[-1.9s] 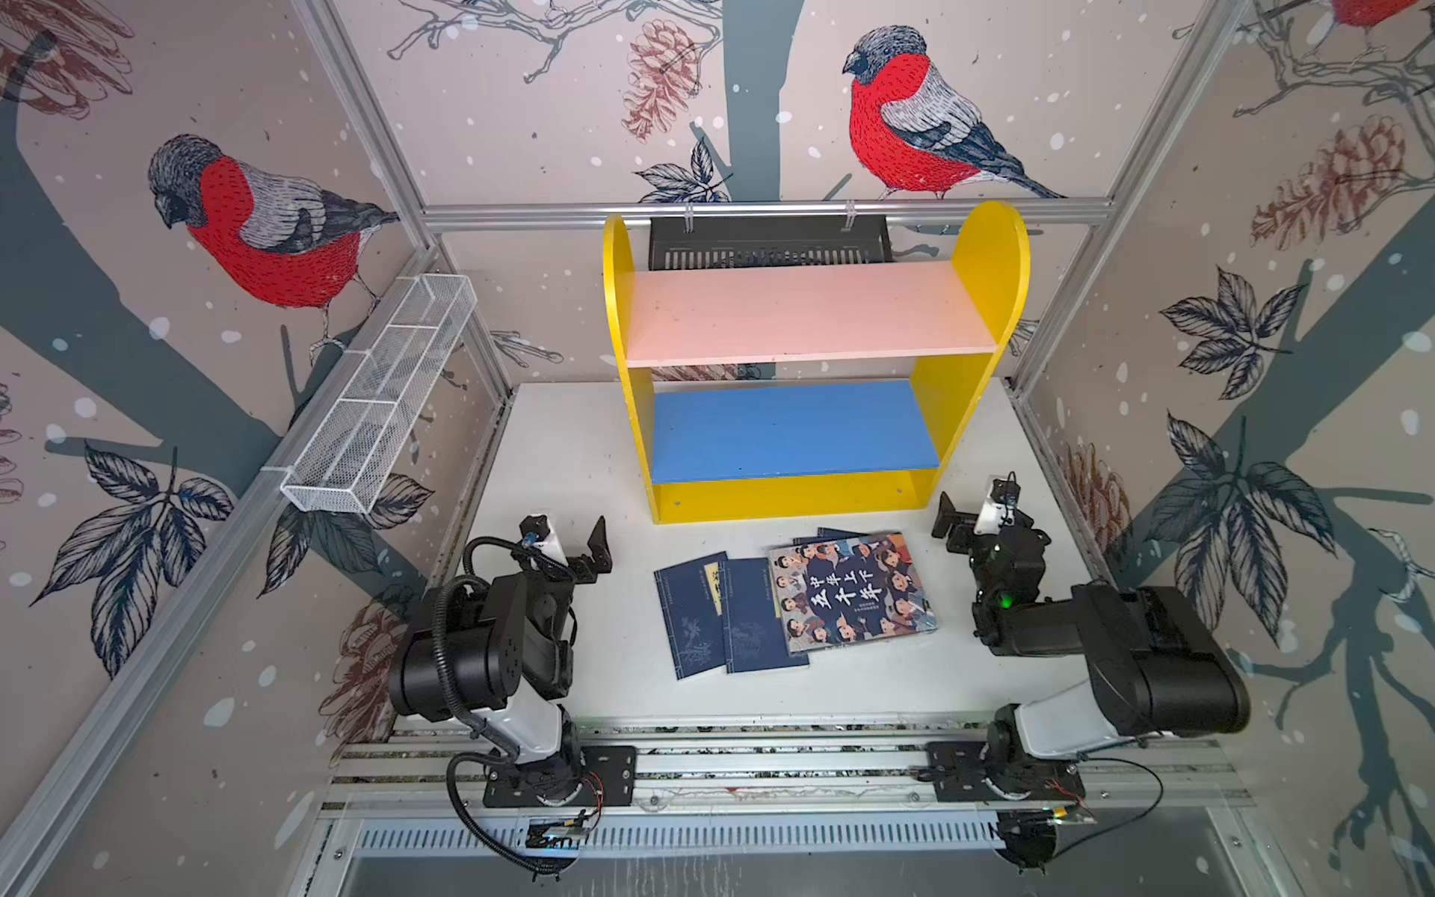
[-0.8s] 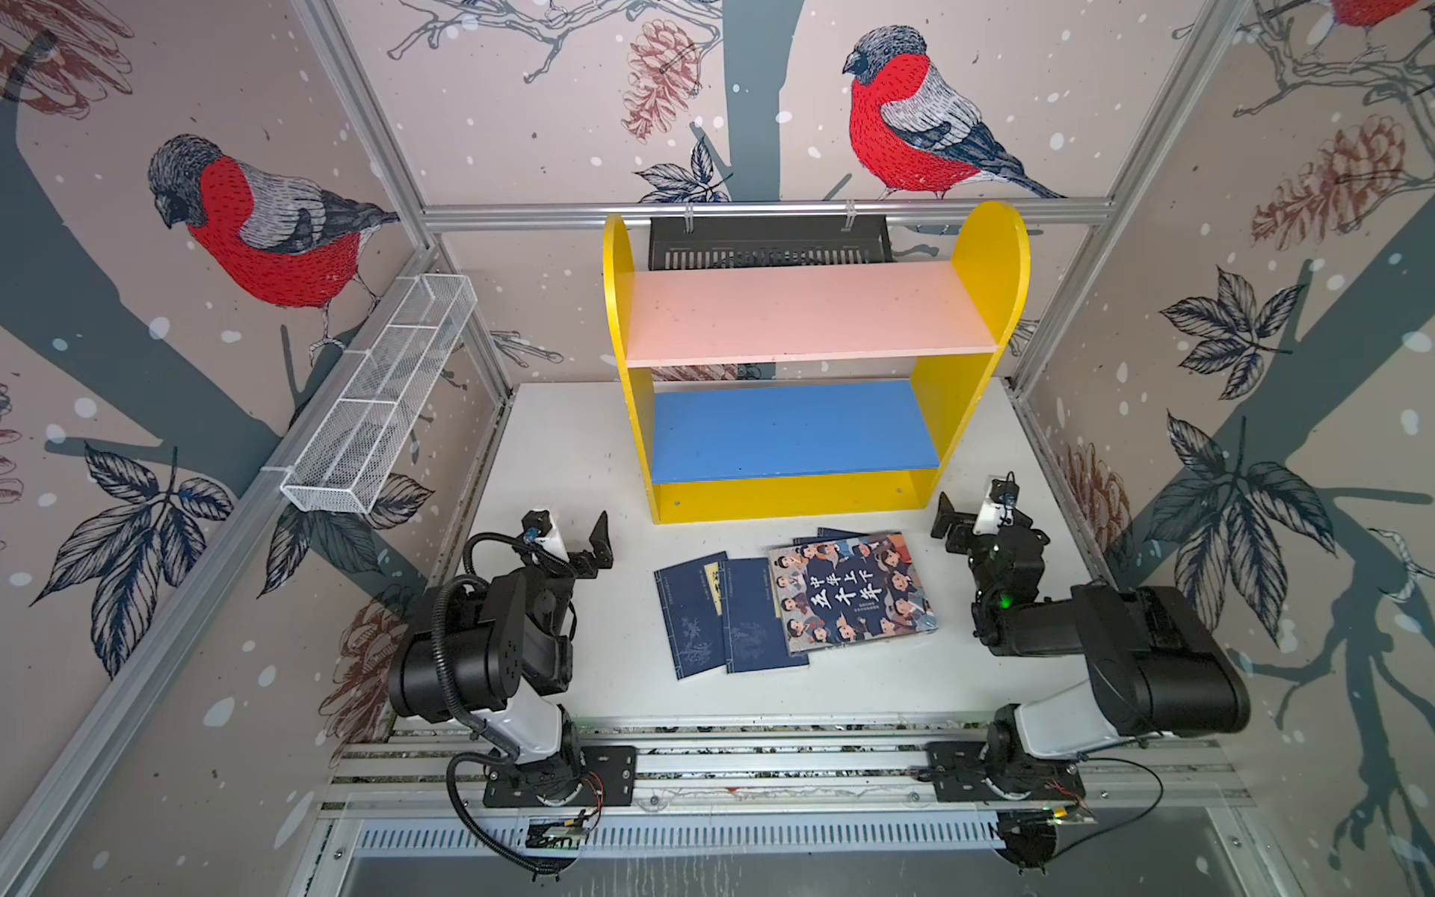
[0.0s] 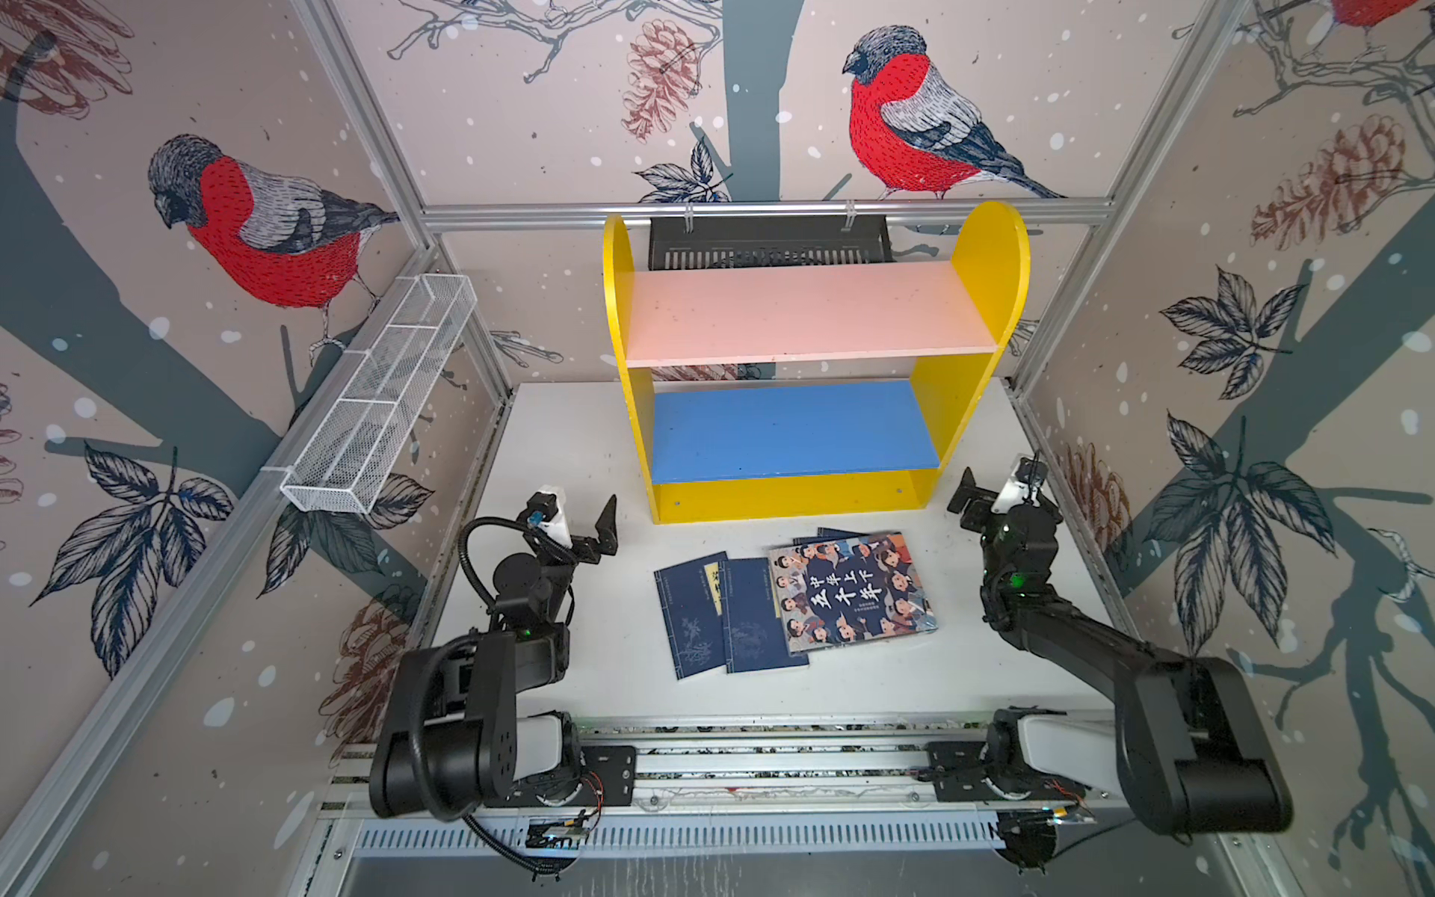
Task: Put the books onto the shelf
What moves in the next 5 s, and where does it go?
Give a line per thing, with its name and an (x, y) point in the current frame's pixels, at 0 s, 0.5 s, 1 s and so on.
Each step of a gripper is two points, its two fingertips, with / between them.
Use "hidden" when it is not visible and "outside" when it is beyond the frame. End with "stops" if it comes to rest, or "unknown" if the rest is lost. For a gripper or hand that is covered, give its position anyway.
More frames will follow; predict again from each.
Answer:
robot's left gripper: (557, 490)/(612, 497) (566, 465)/(621, 477) (597, 490)/(641, 493) (611, 514)/(650, 510) (622, 518)/(657, 513) (623, 517)/(657, 513) (625, 518)/(658, 514) (647, 521)/(676, 521) (732, 553)/(762, 570) (756, 544)/(790, 568) (759, 538)/(794, 560)
robot's right gripper: (967, 471)/(1026, 487) (959, 496)/(1012, 527) (920, 550)/(960, 587) (897, 613)/(933, 655) (887, 613)/(913, 657) (893, 580)/(900, 619) (894, 591)/(909, 635) (892, 593)/(909, 636) (897, 590)/(913, 631) stops

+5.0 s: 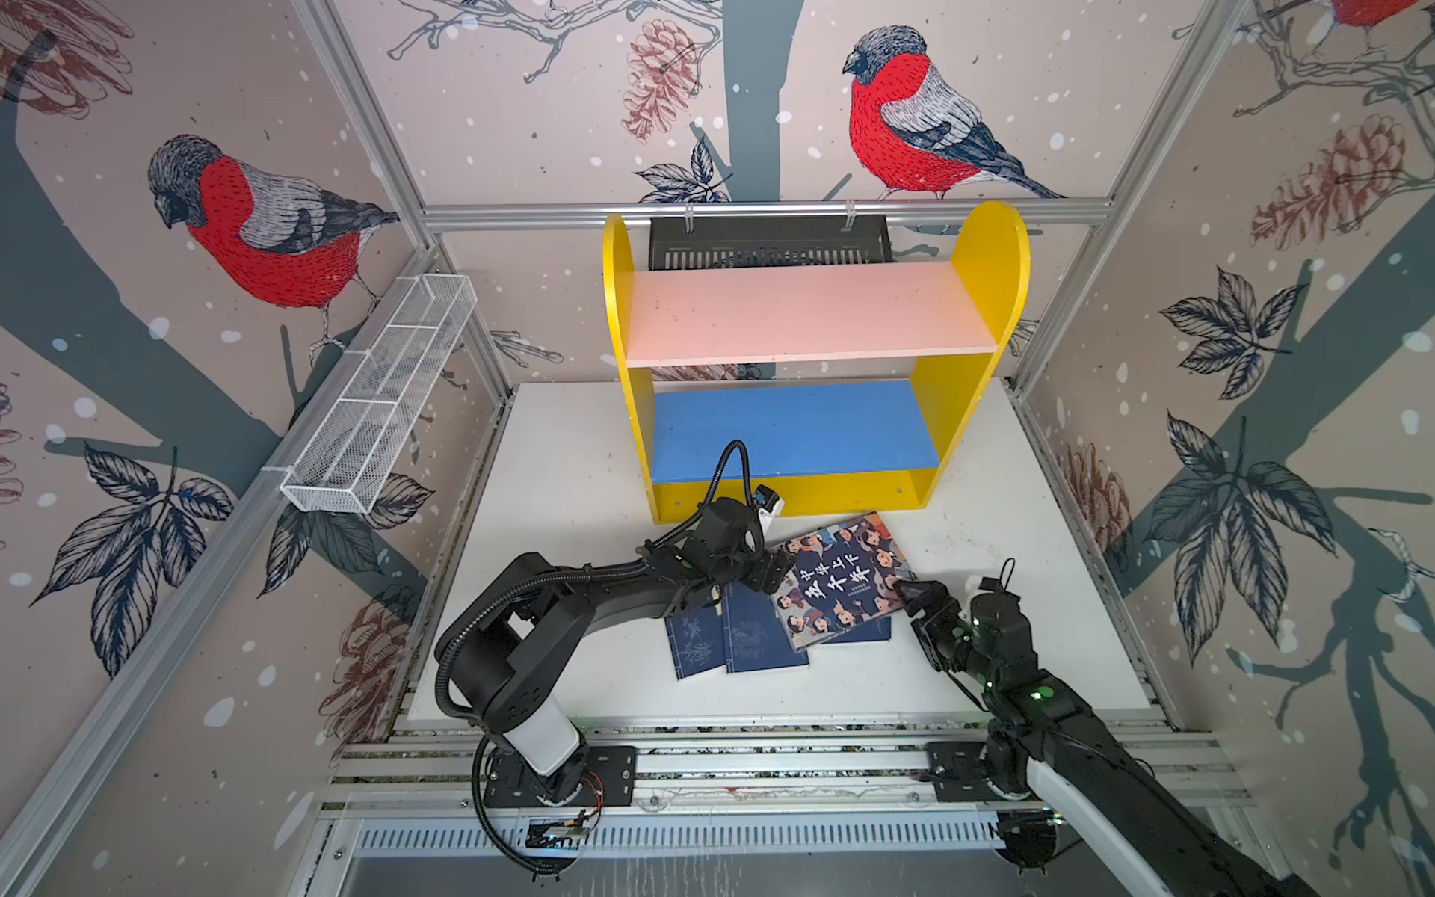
large illustrated book: (834, 579) (842, 582) (849, 586) (855, 588) (860, 590) (863, 589) (861, 586) (850, 567) (807, 549) (763, 517) (743, 480)
robot's left gripper: (759, 538)/(794, 560) (777, 550)/(806, 569) (786, 563)/(812, 583) (793, 571)/(816, 592) (799, 578)/(821, 599) (805, 562)/(827, 585) (787, 510)/(817, 542) (720, 475)/(762, 507) (678, 469)/(717, 488) (622, 454)/(660, 461) (630, 469)/(655, 475)
robot's right gripper: (898, 588)/(915, 625) (898, 583)/(915, 620) (896, 579)/(912, 613) (888, 578)/(904, 608) (887, 585)/(897, 605) (894, 587)/(899, 596) (894, 573)/(900, 583) (887, 548)/(893, 556) (843, 522)/(849, 527) (795, 488)/(802, 491) (778, 444)/(784, 446)

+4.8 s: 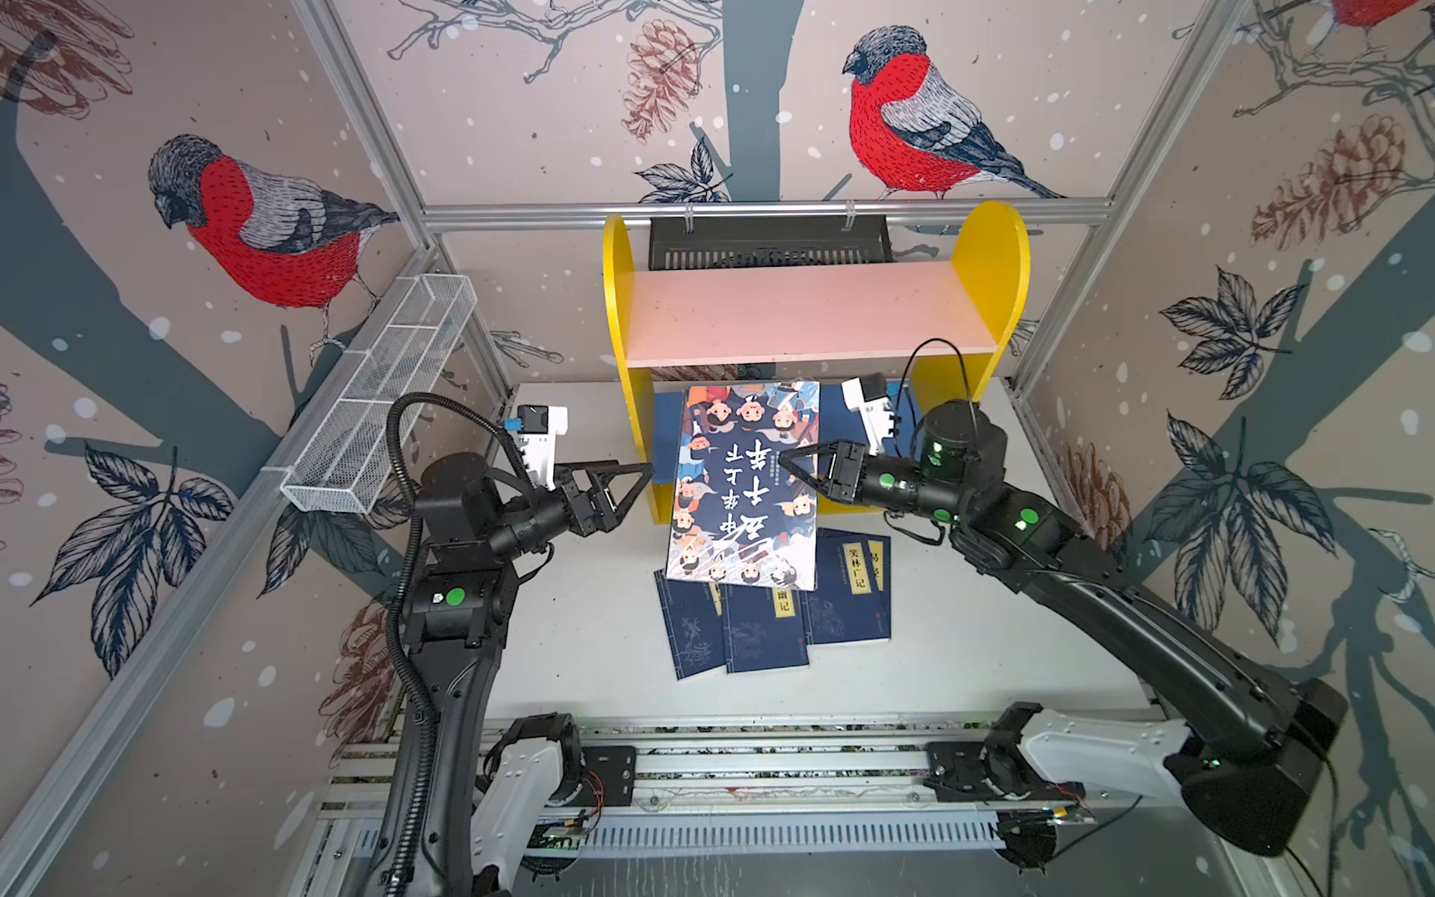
large illustrated book: (744, 484) (740, 474) (735, 463) (731, 453) (731, 459) (755, 424) (794, 361) (808, 317) (805, 294) (791, 304) (780, 316)
robot's left gripper: (618, 464)/(650, 467) (646, 482)/(658, 485) (679, 479)/(682, 485) (686, 461)/(687, 463) (688, 457)/(687, 459) (614, 388)/(644, 404) (555, 403)/(608, 398) (565, 407)/(614, 406) (577, 412)/(621, 412) (585, 418)/(626, 419) (590, 427)/(628, 427)
robot's right gripper: (781, 456)/(787, 458) (775, 439)/(781, 441) (767, 439)/(771, 441) (759, 442)/(765, 445) (758, 454)/(760, 454) (782, 437)/(784, 439) (817, 365)/(821, 372) (816, 314)/(820, 326) (808, 295)/(810, 309) (794, 302)/(797, 318) (795, 312)/(797, 332)

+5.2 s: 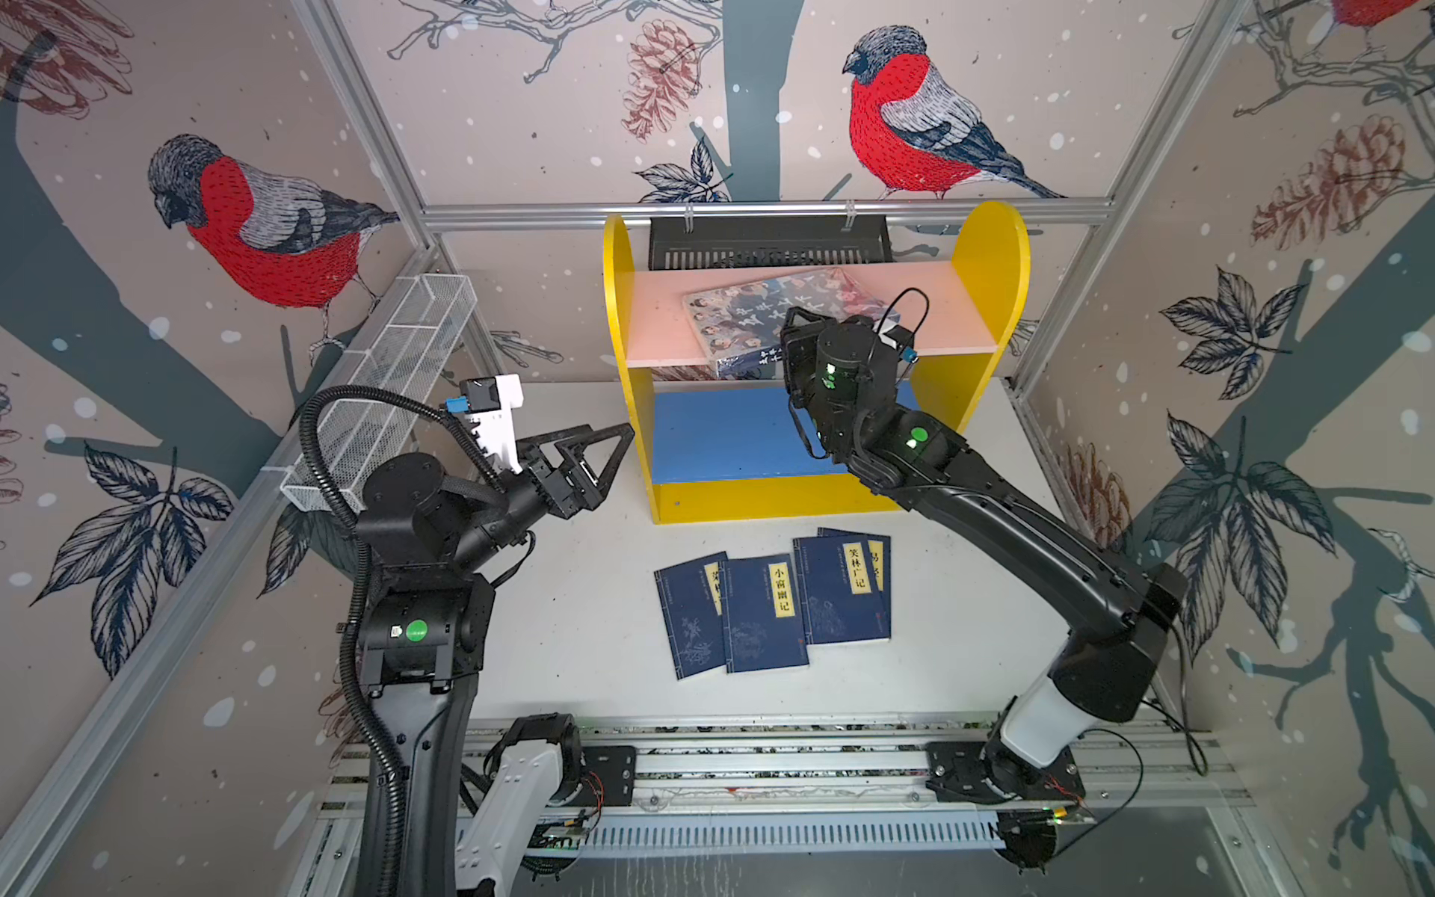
robot's left gripper: (591, 427)/(629, 428) (592, 429)/(629, 429) (595, 432)/(632, 431) (629, 407)/(673, 424) (668, 382)/(724, 409) (674, 353)/(731, 377) (662, 338)/(723, 360) (618, 340)/(693, 367) (630, 375)/(699, 404) (657, 370)/(719, 398) (667, 358)/(728, 385)
robot's right gripper: (794, 307)/(796, 333) (783, 304)/(786, 344) (785, 311)/(788, 353) (784, 311)/(787, 354) (787, 315)/(790, 358) (801, 314)/(801, 356) (812, 314)/(810, 356) (824, 314)/(822, 357) (840, 332)/(840, 371) (865, 331)/(868, 359) (909, 323)/(916, 345)

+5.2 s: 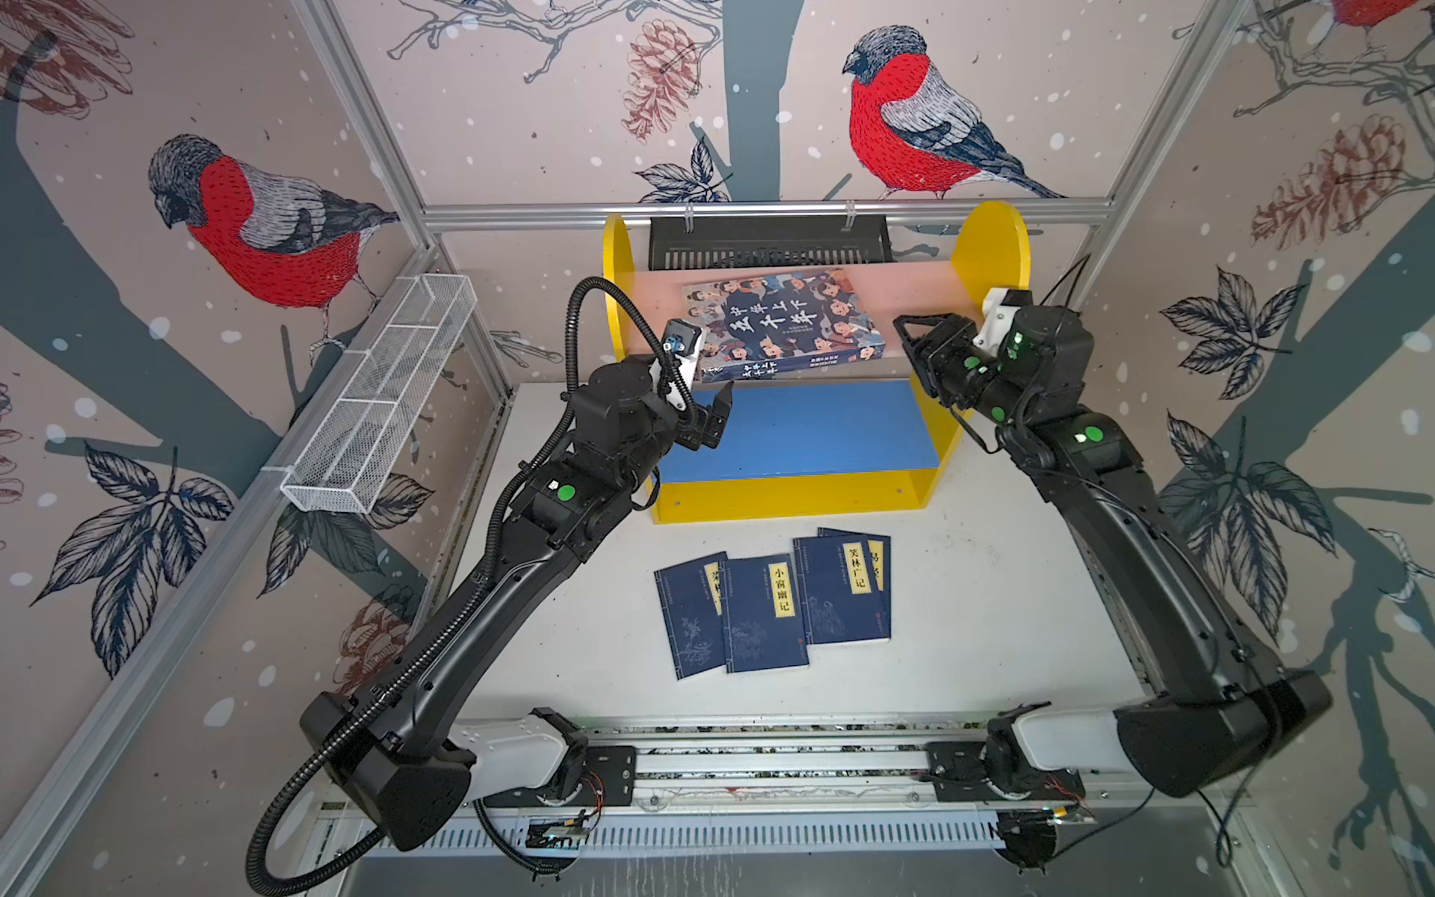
large illustrated book: (780, 323) (775, 321) (769, 320) (760, 318) (738, 318) (722, 318) stops
robot's left gripper: (667, 356)/(728, 383) (657, 349)/(720, 374) (645, 345)/(711, 370) (627, 348)/(693, 371) (572, 311)/(652, 330) (556, 372)/(630, 386) (560, 370)/(632, 383) (564, 360)/(637, 373) stops
robot's right gripper: (898, 319)/(905, 340) (877, 300)/(887, 321) (850, 286)/(860, 307) (828, 286)/(839, 307) (805, 284)/(817, 305) (792, 290)/(804, 311) (790, 291)/(802, 313) (828, 280)/(843, 301) (840, 361)/(869, 369) (826, 362)/(861, 366) (811, 355)/(846, 359)

